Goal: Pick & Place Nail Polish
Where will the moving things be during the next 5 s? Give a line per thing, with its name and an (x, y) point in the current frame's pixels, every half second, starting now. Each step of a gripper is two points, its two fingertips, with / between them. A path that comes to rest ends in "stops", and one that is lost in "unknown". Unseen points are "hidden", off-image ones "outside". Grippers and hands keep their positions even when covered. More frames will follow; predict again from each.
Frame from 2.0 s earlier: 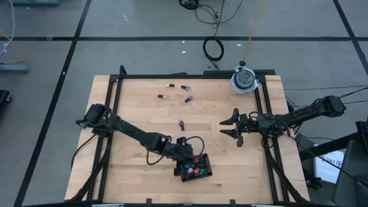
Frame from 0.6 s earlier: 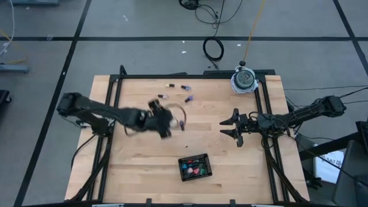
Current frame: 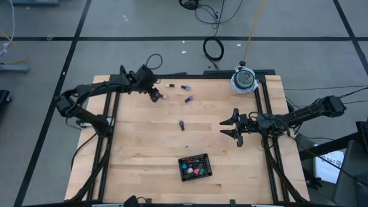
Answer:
pale lilac nail polish bottle: (163, 96) (163, 96) (163, 96) (163, 96) (163, 96) (163, 96) hidden hidden (168, 139) (171, 140) (169, 127)
robot's left gripper: (154, 86)/(158, 91) (159, 94)/(162, 100) (161, 96)/(162, 102) (160, 96)/(162, 102) (161, 97)/(163, 103) (160, 99)/(161, 102) (162, 101)/(162, 103) (172, 114)/(172, 115) (169, 141)/(169, 142) (172, 137)/(172, 139) (173, 126)/(173, 128)

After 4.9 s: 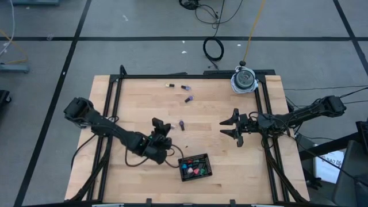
pale lilac nail polish bottle: (170, 127) (168, 127) (163, 134) (152, 150) (157, 159) (166, 155) (171, 144) (171, 140) (166, 127) (162, 115) (160, 107)
robot's left gripper: (171, 125)/(171, 126) (175, 130)/(175, 131) (166, 128)/(166, 130) (156, 152)/(155, 153) (159, 164)/(157, 165) (168, 158)/(167, 159) (173, 143)/(173, 144) (173, 142)/(173, 144) (170, 115)/(171, 117) (162, 106)/(163, 108) (160, 105)/(161, 106)

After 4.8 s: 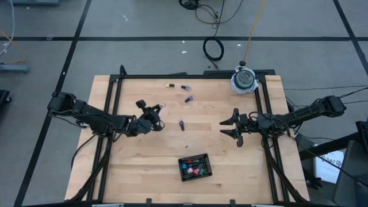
pale lilac nail polish bottle: (160, 107) (160, 107) (160, 107) (161, 106) (167, 112) (172, 124) (174, 139) (177, 156) (183, 159) (186, 162) (186, 164)
robot's left gripper: (160, 105)/(161, 106) (162, 108)/(163, 110) (161, 107)/(162, 109) (164, 110)/(165, 111) (162, 106)/(163, 107) (171, 110)/(172, 112) (175, 142)/(174, 144) (179, 157)/(178, 159) (185, 165)/(184, 166) stops

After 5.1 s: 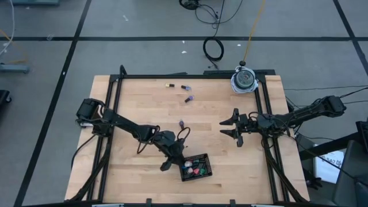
pale lilac nail polish bottle: (186, 164) (190, 172) stops
pale yellow nail polish bottle: (170, 85) (170, 85) hidden hidden hidden hidden hidden hidden hidden (199, 137) (210, 152)
robot's left gripper: (186, 164)/(185, 166) (190, 153)/(187, 161) (174, 92)/(178, 102) (167, 72)/(173, 78) (171, 81)/(175, 88) (169, 81)/(172, 87) (166, 86)/(169, 93) (163, 89)/(165, 91) (167, 88)/(168, 90) (185, 100)/(185, 101) (176, 118)/(176, 118)

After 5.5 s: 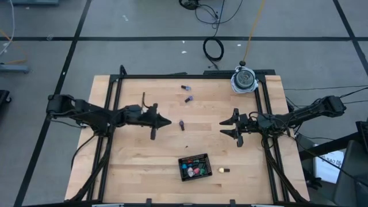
pale yellow nail polish bottle: (224, 170) (224, 170) (224, 170) (224, 170) (224, 170) hidden hidden (219, 152) (212, 165) (238, 194) (246, 202)
robot's right gripper: (219, 130)/(219, 124) (220, 127)/(219, 121) (224, 138)/(222, 131) (222, 167)/(221, 157) (224, 176)/(224, 168) (225, 176)/(225, 170) (226, 172)/(226, 170) (222, 153)/(223, 151) (206, 165)/(206, 162) (237, 200)/(235, 198) (247, 206)/(244, 205)

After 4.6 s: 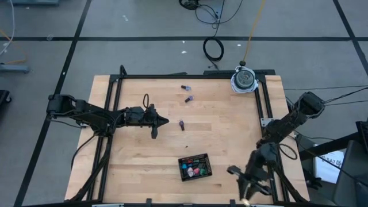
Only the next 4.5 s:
pale yellow nail polish bottle: (245, 201) (246, 202) (228, 190) (209, 159) (207, 136) (201, 141) (201, 151) (200, 131) (200, 144) (202, 153)
robot's right gripper: (244, 204)/(241, 202) (246, 206)/(244, 205) (232, 199)/(230, 197) (206, 159)/(205, 157) (205, 132)/(206, 130) (200, 141)/(200, 139) (203, 159)/(202, 157) (199, 132)/(200, 130) (199, 146)/(199, 144) (201, 155)/(200, 153)

